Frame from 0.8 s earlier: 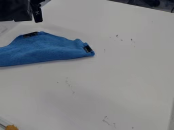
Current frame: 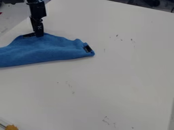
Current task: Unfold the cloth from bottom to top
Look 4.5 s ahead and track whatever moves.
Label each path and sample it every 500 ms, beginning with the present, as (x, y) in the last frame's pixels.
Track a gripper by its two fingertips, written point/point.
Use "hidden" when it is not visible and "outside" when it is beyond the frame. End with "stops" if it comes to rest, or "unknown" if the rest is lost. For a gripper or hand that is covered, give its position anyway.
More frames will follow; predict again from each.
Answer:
blue cloth: (40, 51) (40, 51) (39, 52) (39, 52) (39, 51) (40, 52) (39, 56) (36, 61) (37, 66) (39, 69)
black robot gripper: (40, 37)/(37, 33) (37, 40)/(34, 37) (34, 39)/(32, 37) (33, 38)/(31, 37) (36, 34)/(34, 34) (43, 39)/(40, 39) (47, 52)/(44, 52) (49, 66)/(45, 66) (45, 73)/(41, 74) (40, 79)/(37, 80)

